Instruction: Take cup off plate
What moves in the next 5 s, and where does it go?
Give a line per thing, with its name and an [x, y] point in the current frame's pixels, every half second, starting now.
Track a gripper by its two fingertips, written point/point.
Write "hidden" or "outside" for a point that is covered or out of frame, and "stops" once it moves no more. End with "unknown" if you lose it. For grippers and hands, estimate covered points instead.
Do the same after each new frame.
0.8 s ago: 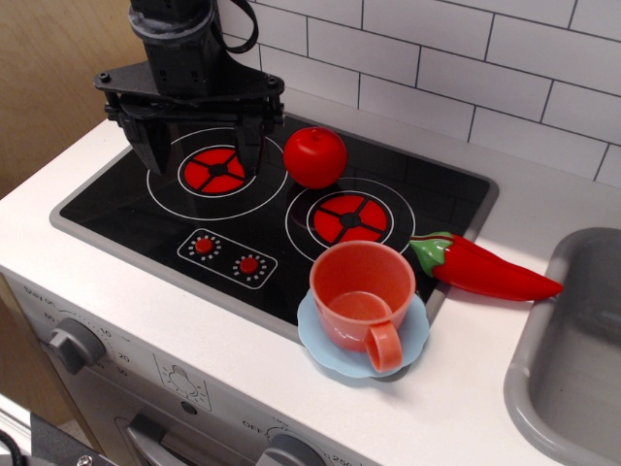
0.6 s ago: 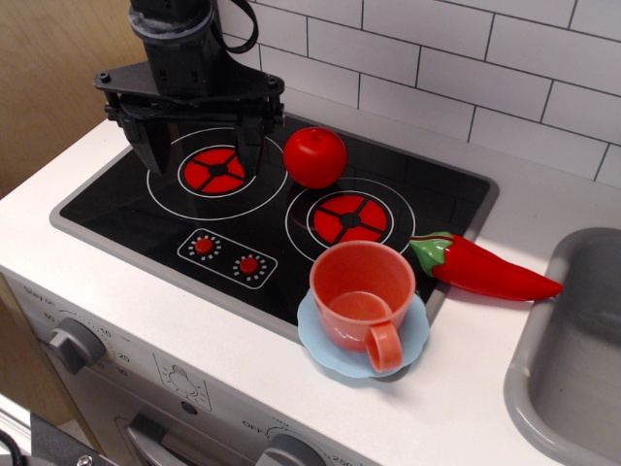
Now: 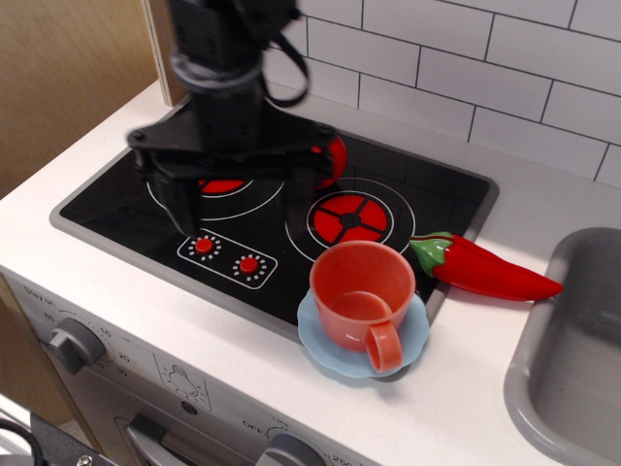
salmon-red cup: [363, 302] [363, 302] [363, 302] [363, 302] [366, 293] [323, 228] [233, 178] [213, 162] [200, 148] [200, 143] [200, 143]
black robot gripper: [188, 235]/[296, 228] [267, 312]/[382, 306] [323, 363]/[436, 354] [347, 377]/[436, 366] [375, 371]/[414, 364] [337, 303]/[375, 292] [249, 241]/[286, 228] [226, 218]/[258, 208] [209, 203]/[244, 192] [196, 187]/[253, 165] [180, 162]/[264, 126]

